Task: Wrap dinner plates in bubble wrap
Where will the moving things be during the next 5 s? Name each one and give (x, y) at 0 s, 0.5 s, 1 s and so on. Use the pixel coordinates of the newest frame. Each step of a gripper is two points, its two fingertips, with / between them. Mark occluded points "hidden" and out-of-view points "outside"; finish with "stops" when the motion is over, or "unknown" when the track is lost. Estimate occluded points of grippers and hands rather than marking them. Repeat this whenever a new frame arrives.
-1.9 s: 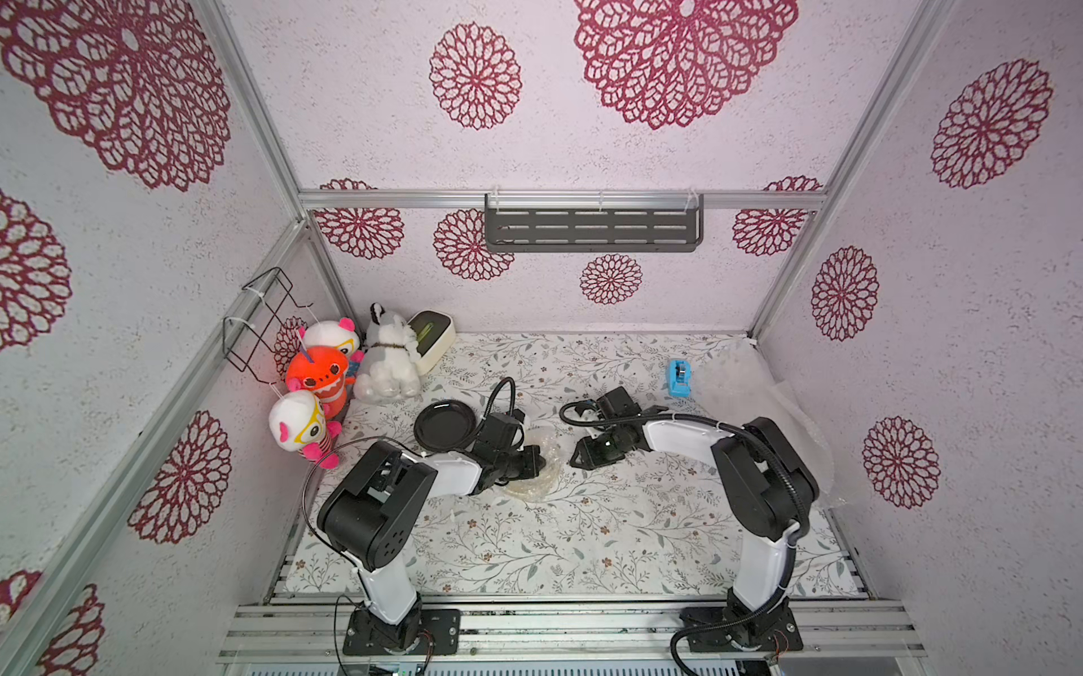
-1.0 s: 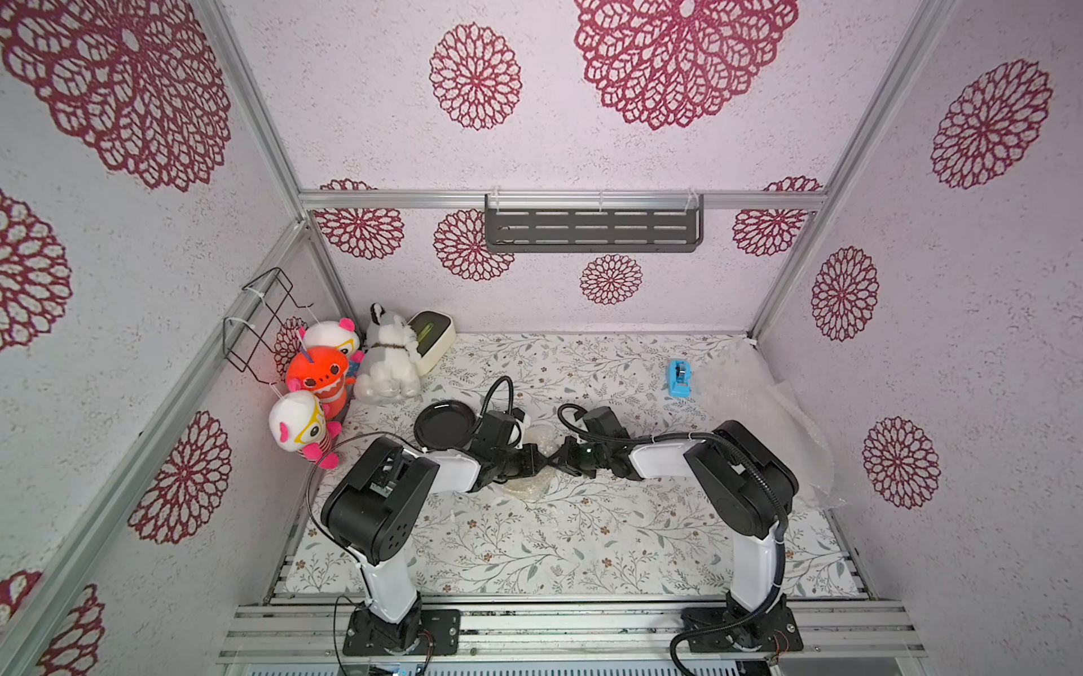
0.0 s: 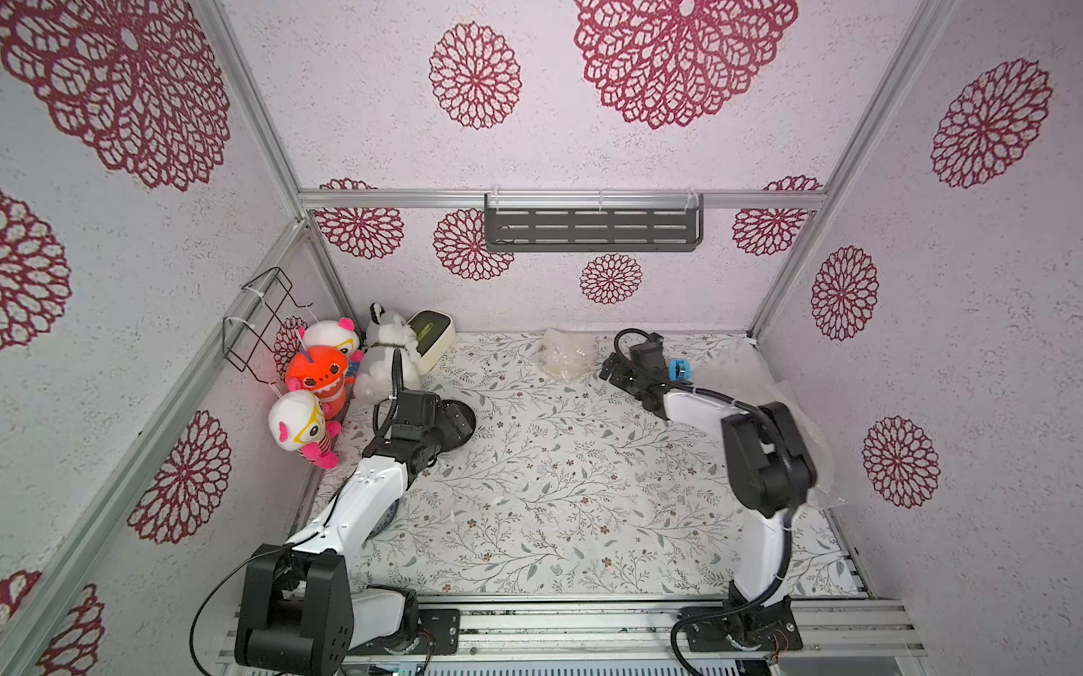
black plate: (445, 426) (445, 426) (445, 426) (445, 426) (445, 426) (445, 426) (445, 426) (445, 426) (445, 426) (454, 418) (447, 402)
clear bubble wrap sheet: (761, 414) (761, 414) (751, 428) (714, 437) (657, 447) (615, 459) (595, 473) (576, 462) (559, 460) stops
robot's left gripper: (430, 444)/(463, 419) (467, 427)/(501, 408) (469, 429)/(502, 409) (472, 430)/(506, 410) (445, 415)/(480, 394) (447, 426)/(482, 405) (521, 440)/(554, 425) (453, 469)/(487, 445) (408, 459)/(434, 434) (429, 436)/(435, 429) (422, 416)/(424, 414)
robot's right gripper: (607, 362)/(637, 378) (723, 413)/(762, 423) (694, 406)/(707, 401) (727, 375)/(728, 375) (624, 389)/(625, 389) (501, 481)/(521, 458) (643, 457)/(678, 473) (603, 423)/(634, 431) (597, 418)/(627, 423) (626, 417)/(661, 426) (645, 417)/(681, 429)

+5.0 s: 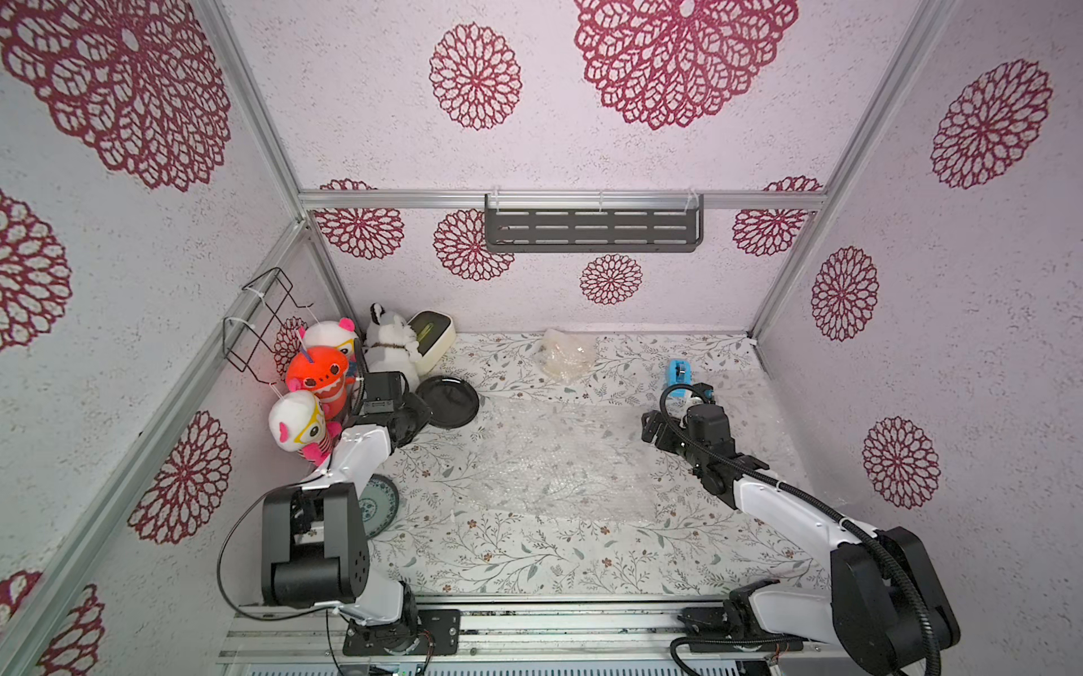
black plate: (447, 402) (540, 410) (559, 449) stops
clear bubble wrap sheet: (552, 460) (552, 460) (552, 460) (552, 460) (559, 460) (578, 463) (591, 466) stops
robot's left gripper: (422, 416)/(424, 414) (523, 419)/(525, 418) (532, 445)/(534, 444) (505, 456)/(529, 448) (468, 503)/(486, 493) (520, 427)/(521, 427) (556, 427)/(557, 427) (561, 424)/(561, 424) (553, 426)/(565, 422) (560, 443)/(567, 442) (561, 443)/(567, 441)
robot's right gripper: (645, 417)/(681, 429) (632, 421)/(665, 432) (625, 420)/(654, 431) (620, 420)/(649, 431) (609, 413)/(638, 422) (575, 425)/(601, 427) (572, 436)/(592, 440) (556, 445)/(569, 441) (567, 442)/(568, 442) (568, 444)/(578, 446) (582, 514)/(587, 488)

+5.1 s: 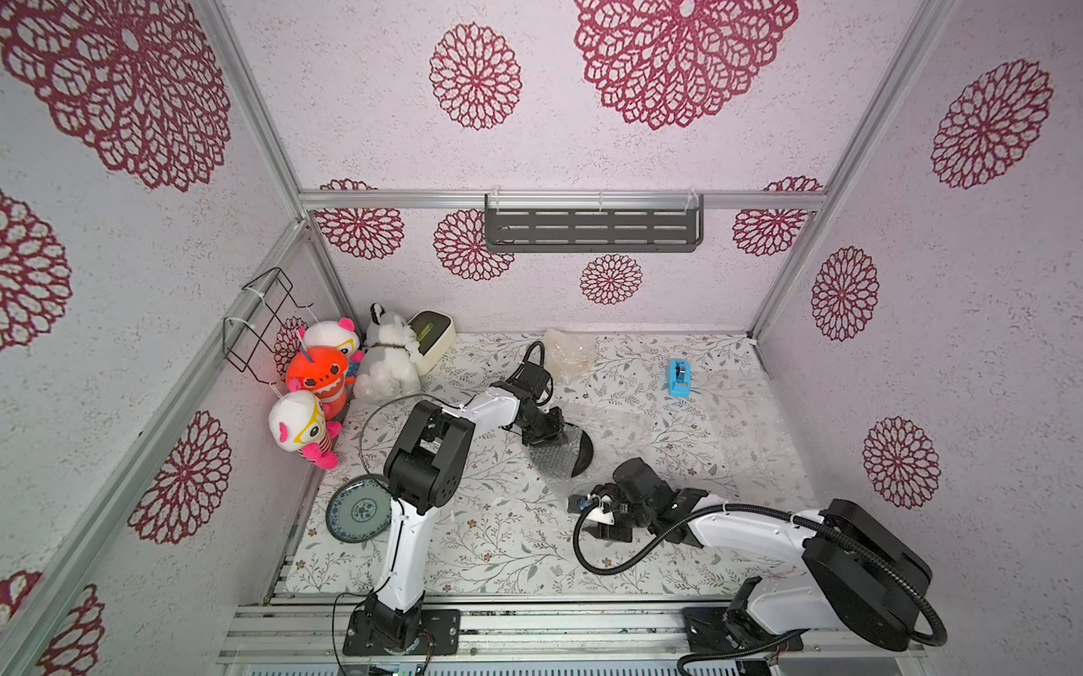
clear bubble wrap sheet: (591, 466) (591, 462) (592, 445) (592, 439) (592, 438) (592, 438) (592, 438) (592, 438) (592, 438) (588, 437) (567, 434)
robot's right gripper: (585, 529)/(586, 502) (579, 501)/(579, 500) (573, 451)/(573, 450) (576, 451)/(576, 450) (575, 451)/(575, 450) (578, 450)/(580, 435) (613, 468)/(629, 433) (625, 446)/(625, 446) (654, 461)/(676, 463) (629, 451)/(639, 458) (580, 411)/(581, 411)

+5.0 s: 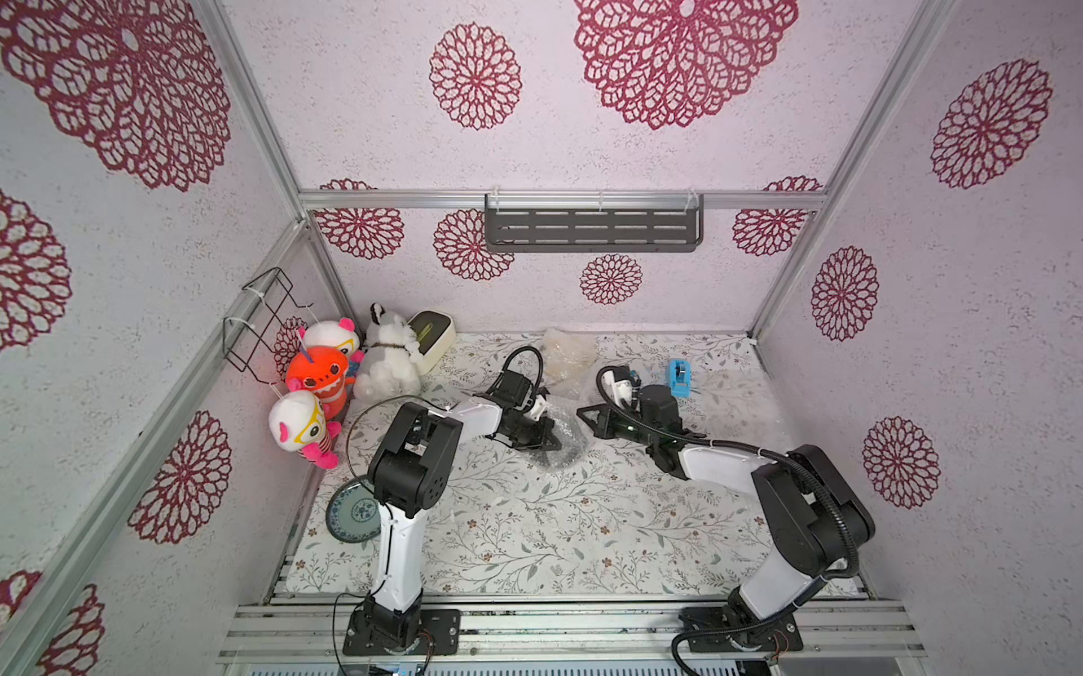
black plate: (557, 443) (553, 443) (552, 443) (552, 446) (550, 451) (549, 458) (552, 467) stops
clear bubble wrap sheet: (567, 434) (555, 438) (552, 439) (552, 441) (550, 446) (549, 451) (552, 458) stops
robot's left gripper: (558, 447)/(559, 447) (555, 446)/(557, 446) (531, 432)/(549, 426) (543, 446)/(544, 445) (543, 446)/(544, 446) (540, 451)/(545, 449) (537, 459)/(541, 459) (537, 459)/(540, 458) (537, 460)/(541, 459) (539, 459)/(540, 459) (529, 456)/(537, 453)
robot's right gripper: (580, 411)/(580, 411) (560, 450)/(561, 450) (556, 450)/(557, 450) (553, 453)/(565, 451) (558, 423)/(568, 417) (556, 427)/(557, 426) (566, 454)/(577, 452) (568, 418)/(569, 418) (569, 435)/(582, 431) (556, 450)/(556, 449) (559, 470)/(559, 469)

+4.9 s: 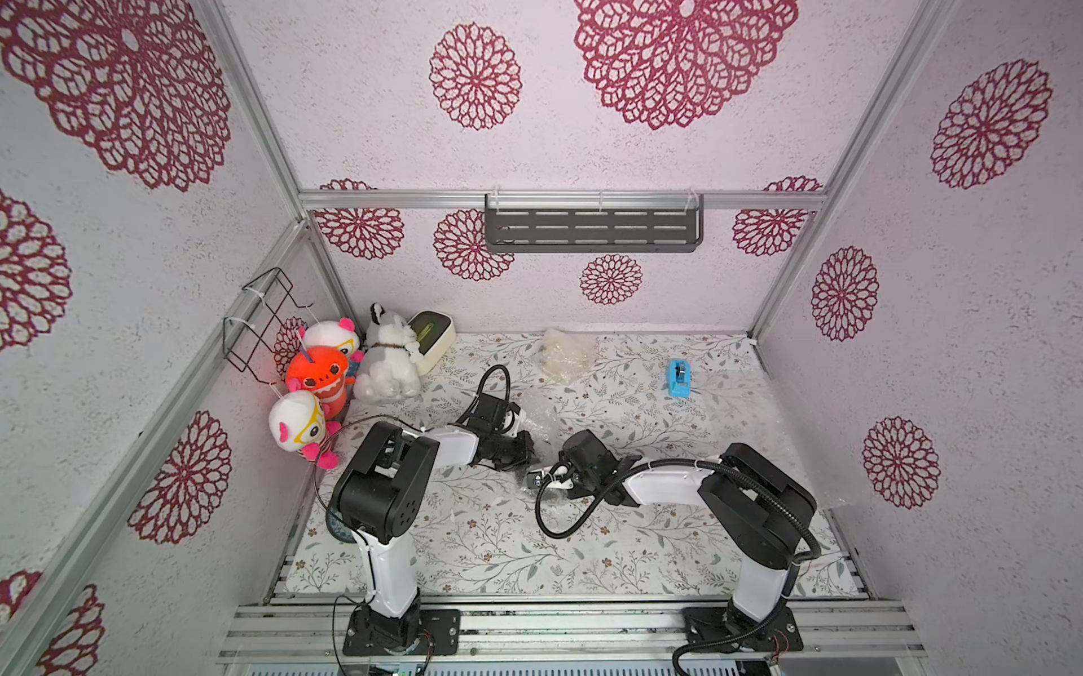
black plate: (552, 470) (548, 471) (545, 473) (545, 475) (543, 475) (543, 475) (543, 475) (544, 476) (553, 483) (561, 489) (568, 495)
clear bubble wrap sheet: (548, 460) (545, 461) (542, 463) (541, 465) (538, 463) (538, 463) (539, 464) (543, 471) (552, 478) (561, 485) (568, 491)
robot's left gripper: (539, 460)/(544, 458) (552, 411)/(559, 408) (549, 465)/(550, 465) (550, 463)/(550, 463) (535, 454)/(550, 444) (499, 414)/(525, 406) (524, 411)/(524, 411) (544, 427)/(544, 427) (556, 466)/(556, 467) (569, 484)/(570, 485) (573, 490)/(575, 492)
robot's right gripper: (559, 470)/(559, 469) (560, 469)/(560, 468) (563, 474)/(562, 459) (543, 454)/(554, 445) (548, 477)/(555, 472) (548, 475)/(555, 471) (549, 474)/(555, 471) (550, 476)/(556, 473) (552, 478)/(559, 476) (573, 472)/(586, 471) (562, 465)/(570, 467)

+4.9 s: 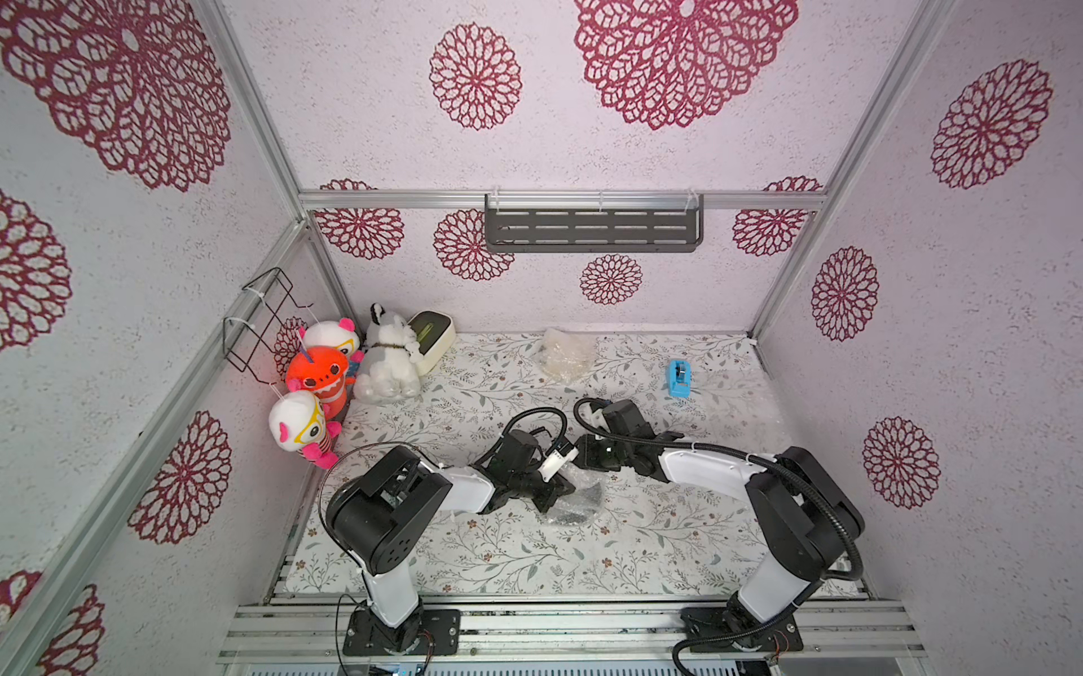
black plate: (569, 495) (567, 491) (561, 470) (565, 466) (567, 468) (570, 471) (569, 477) (567, 478) (566, 478) (567, 475) (570, 470)
clear bubble wrap sheet: (569, 492) (567, 488) (561, 468) (565, 464) (567, 466) (570, 469) (569, 475) (567, 477) (566, 477) (567, 473) (570, 469)
robot's left gripper: (573, 490)/(575, 492) (571, 488)/(572, 490) (559, 447)/(564, 453) (561, 468)/(575, 478) (563, 450)/(563, 450) (560, 472)/(561, 472) (558, 474)/(559, 474) (571, 477)/(571, 477) (560, 484)/(561, 484) (547, 449)/(548, 449) (563, 457)/(566, 456)
robot's right gripper: (565, 456)/(575, 457) (565, 472)/(569, 473) (562, 439)/(565, 441) (567, 443)/(574, 446) (569, 442)/(576, 445) (565, 433)/(575, 435) (568, 483)/(575, 484) (568, 483)/(579, 482) (573, 482)/(574, 482) (563, 442)/(565, 442) (572, 460)/(575, 460)

